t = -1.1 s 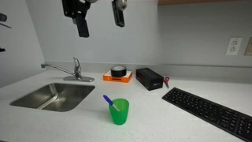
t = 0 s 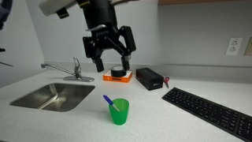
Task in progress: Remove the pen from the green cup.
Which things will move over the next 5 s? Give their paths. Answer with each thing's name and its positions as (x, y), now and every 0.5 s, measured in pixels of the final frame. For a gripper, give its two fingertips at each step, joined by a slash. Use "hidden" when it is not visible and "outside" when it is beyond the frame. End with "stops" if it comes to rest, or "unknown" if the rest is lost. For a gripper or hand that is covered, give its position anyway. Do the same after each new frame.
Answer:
pen with blue cap: (113, 105) (113, 105) (113, 105) (113, 105) (113, 105) (112, 100) (110, 91) (99, 77) (100, 84) (104, 94) (104, 101)
gripper: (127, 70)/(103, 71) (127, 77)/(103, 77) (119, 88)/(100, 84) (117, 99)/(100, 94) (114, 104)/(104, 101) (112, 101)/(109, 100) (110, 90)/(107, 89) (96, 74)/(93, 73) (99, 85)/(97, 84) (103, 95)/(100, 94) (107, 98)/(96, 94)

